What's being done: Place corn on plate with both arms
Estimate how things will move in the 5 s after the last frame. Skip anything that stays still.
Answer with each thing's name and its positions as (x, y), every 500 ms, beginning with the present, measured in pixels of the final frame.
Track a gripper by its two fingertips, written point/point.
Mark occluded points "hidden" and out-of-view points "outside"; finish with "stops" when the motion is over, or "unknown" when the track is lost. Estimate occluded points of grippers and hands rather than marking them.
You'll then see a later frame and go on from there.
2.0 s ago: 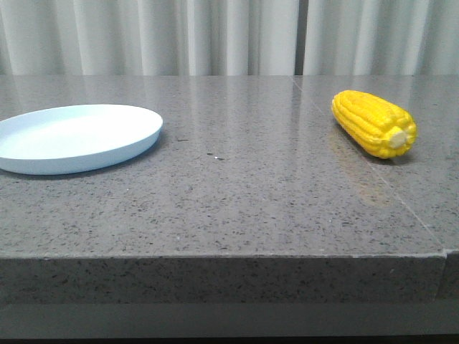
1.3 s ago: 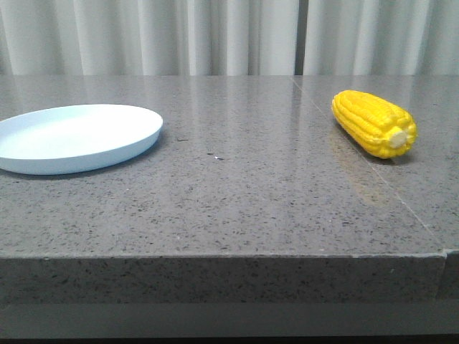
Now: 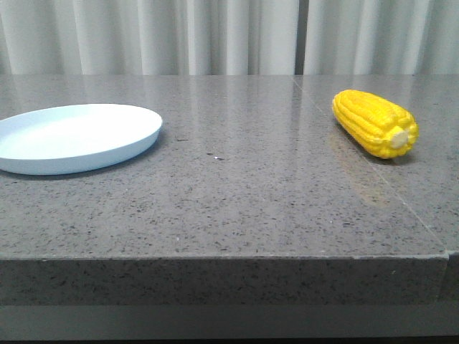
light blue plate: (74, 139) (74, 139) (74, 139) (74, 139) (74, 139) (74, 139) (74, 139) (82, 140) (107, 144) (157, 140) (206, 136)
robot's left gripper: outside outside outside outside outside outside outside/(33, 125) outside/(11, 123) (11, 103)/(13, 103) (109, 32)/(110, 32) (137, 92)/(142, 90)

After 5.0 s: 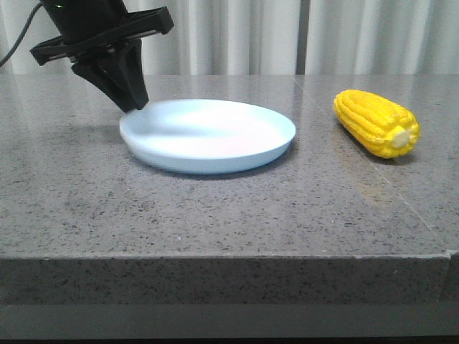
yellow corn cob: (375, 124) (375, 124) (375, 124) (375, 124) (375, 124) (376, 124) (377, 124) (372, 93) (308, 95) (221, 117) (223, 120)
robot's left gripper: (136, 92)/(143, 90) (80, 18)/(90, 17) outside outside outside stops
robot's right gripper: outside outside outside outside outside (438, 27)/outside (345, 127)/(400, 137) (355, 126)/(386, 132) (295, 58)/(327, 61) (207, 128)/(239, 128) (201, 129)/(244, 130)

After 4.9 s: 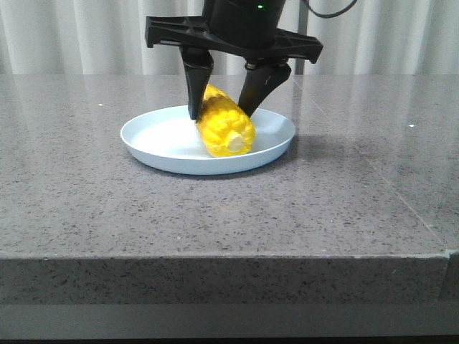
robot's right gripper: (203, 129)/(242, 130) (198, 57)/(242, 64) (244, 34)/(244, 34) (427, 29)/(427, 29) outside outside outside stops

